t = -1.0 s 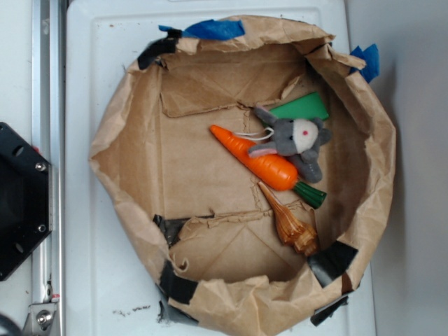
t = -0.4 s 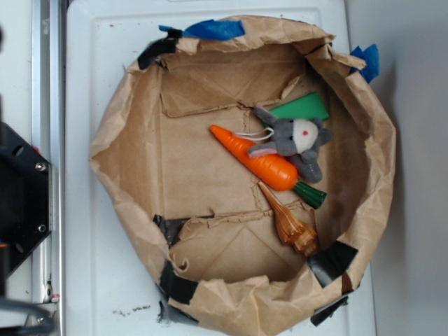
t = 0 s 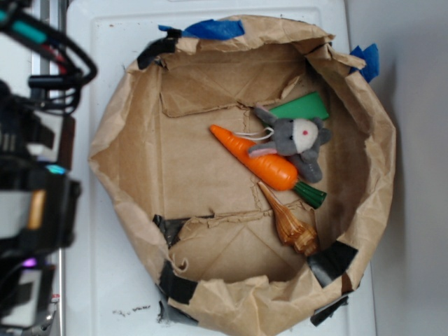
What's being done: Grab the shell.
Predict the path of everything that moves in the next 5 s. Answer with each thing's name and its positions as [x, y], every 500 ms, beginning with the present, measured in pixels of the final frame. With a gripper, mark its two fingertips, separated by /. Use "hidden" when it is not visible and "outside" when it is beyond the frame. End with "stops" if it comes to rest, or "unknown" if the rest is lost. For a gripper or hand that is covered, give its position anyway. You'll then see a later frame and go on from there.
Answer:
brown spiral shell: [292, 225] [292, 225] [292, 225] [292, 225] [292, 225] [292, 225] [292, 225] [292, 225] hidden [266, 250] [270, 240]
robot's right gripper: [56, 169]/[41, 279] [148, 149]/[122, 246] [238, 116]/[218, 199] [309, 100]/[289, 166] [299, 139]/[264, 200] [299, 171]/[259, 230] [312, 192]/[272, 243] [301, 208]/[260, 254] [291, 221]/[251, 266] [273, 230]/[243, 268] [287, 217]/[258, 257]

